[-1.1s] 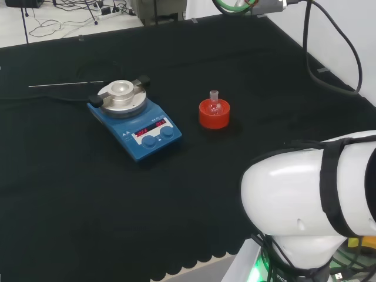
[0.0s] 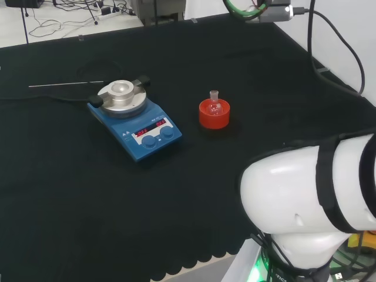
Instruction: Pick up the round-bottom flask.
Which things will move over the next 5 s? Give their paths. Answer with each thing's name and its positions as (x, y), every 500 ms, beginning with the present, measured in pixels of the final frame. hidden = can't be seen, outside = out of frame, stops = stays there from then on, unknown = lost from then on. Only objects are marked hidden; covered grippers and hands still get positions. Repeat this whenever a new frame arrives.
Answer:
robot's hand: outside (221, 5) (217, 37) (212, 58) (213, 63) (213, 73) (216, 85) (215, 89) (214, 92) (213, 94) (220, 95)

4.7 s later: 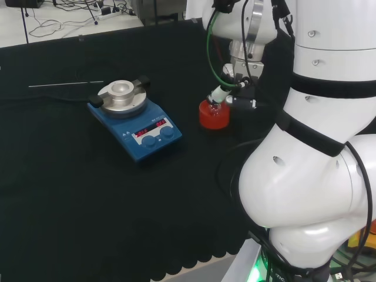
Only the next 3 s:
clear glass round-bottom flask: (214, 105) (214, 105) (214, 105) (215, 104) (214, 103) (212, 96) (213, 89)
robot's hand: (216, 95) (216, 97) (219, 96) (219, 97) (221, 97) (216, 92) (217, 79)

